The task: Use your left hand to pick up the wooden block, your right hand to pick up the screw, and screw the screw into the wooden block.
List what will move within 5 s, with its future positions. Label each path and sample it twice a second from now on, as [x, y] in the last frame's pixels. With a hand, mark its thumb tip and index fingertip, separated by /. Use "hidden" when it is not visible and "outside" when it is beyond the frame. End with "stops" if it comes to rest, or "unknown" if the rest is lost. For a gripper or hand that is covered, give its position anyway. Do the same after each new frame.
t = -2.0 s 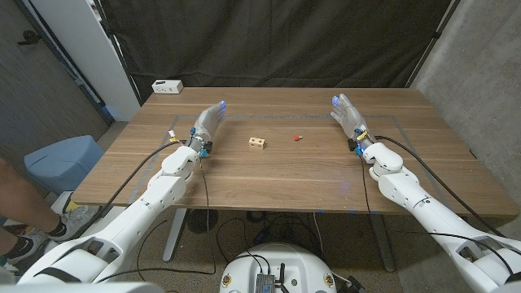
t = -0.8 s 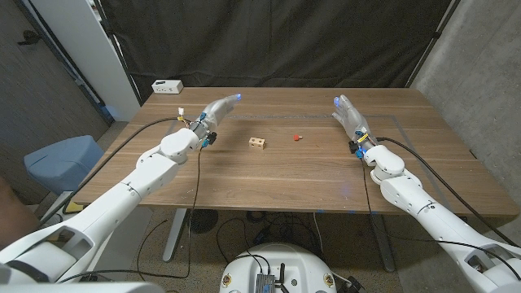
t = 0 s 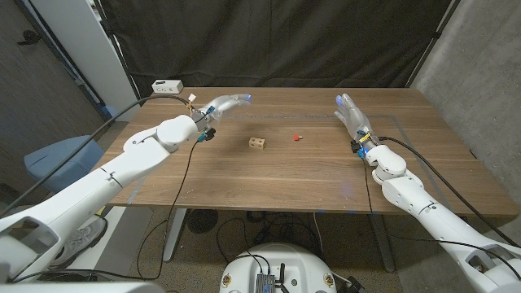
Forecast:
left hand: [240, 108]/[248, 97] [245, 111]/[252, 100] [248, 115]/[256, 103] [250, 119]/[258, 106] [251, 123]/[260, 110] [252, 127]/[261, 114] [252, 132]/[261, 118] [253, 137]/[261, 123] [253, 142]/[262, 128] [252, 146]/[261, 133] [252, 146]/[262, 134]

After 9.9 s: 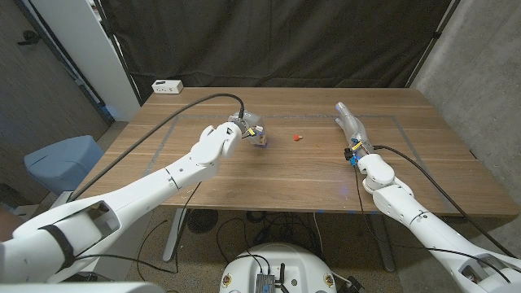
wooden block with holes: [259, 140] [262, 135] [265, 130] [268, 126] [270, 121] [271, 119] [271, 119] [268, 119] [264, 118] [260, 117] [258, 118]
left hand: [256, 143]/[262, 134] [258, 138]/[263, 129] [260, 134]/[264, 125] [263, 130]/[266, 122] [265, 126]/[267, 119] [266, 124]/[268, 116] [268, 124]/[267, 116] [265, 124]/[265, 116] [262, 123]/[260, 116] [259, 122]/[256, 115] [256, 122]/[254, 115]
right hand: [336, 120]/[338, 106] [336, 117]/[337, 103] [335, 115]/[335, 101] [334, 113]/[332, 99] [332, 111]/[328, 98] [325, 106]/[322, 98] [314, 107]/[317, 98] [310, 112]/[313, 100] [308, 115]/[309, 101] [306, 119]/[304, 104] [306, 122]/[302, 108]

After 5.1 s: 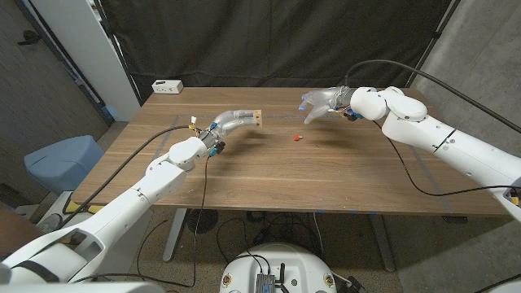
wooden block with holes: [257, 118] [255, 120] [253, 121] [252, 123] [254, 123] [256, 123] [260, 123] [262, 125] [266, 128] [269, 129] [270, 131]
left hand: [256, 122]/[253, 116] [254, 123]/[251, 117] [252, 125]/[249, 119] [250, 126]/[247, 120] [252, 126]/[250, 120] [255, 126]/[252, 120] [258, 126]/[256, 120] [260, 128]/[259, 123] [264, 131]/[262, 125] [266, 133]/[265, 127] [268, 134]/[266, 128]
right hand: [306, 123]/[301, 108] [305, 127]/[299, 112] [304, 131]/[297, 116] [304, 135]/[295, 120] [301, 137]/[293, 122] [300, 139]/[292, 125] [299, 141]/[291, 127] [298, 142]/[291, 129] stops

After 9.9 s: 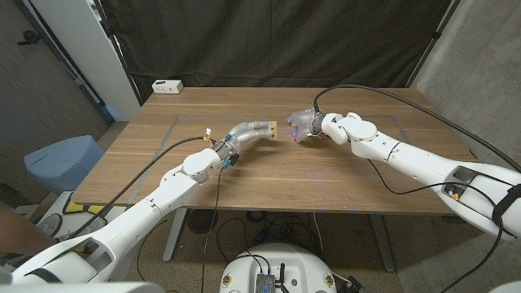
wooden block with holes: [273, 131] [273, 131] [273, 131] [274, 132] [274, 132] [275, 133] [276, 133] [277, 133] [279, 131] [281, 130] [284, 130]
red-headed screw: [298, 138] [298, 138] [298, 137] [299, 136] [299, 134] [299, 130] [300, 126] [301, 121] [302, 115] [303, 109] [305, 104]
left hand: [270, 133]/[269, 128] [270, 133]/[269, 128] [271, 134]/[269, 128] [272, 134]/[270, 128] [272, 135]/[270, 129] [273, 136]/[271, 129] [273, 137]/[272, 130] [275, 136]/[273, 130] [276, 134]/[275, 127] [278, 133]/[276, 126] [282, 133]/[280, 127]
right hand: [298, 142]/[295, 133] [298, 142]/[296, 133] [298, 141]/[296, 133] [299, 140]/[296, 132] [299, 139]/[297, 130] [299, 135]/[298, 126] [300, 130]/[299, 122] [300, 126]/[300, 117] [300, 120]/[302, 111] [300, 114]/[304, 105] [302, 109]/[307, 101]

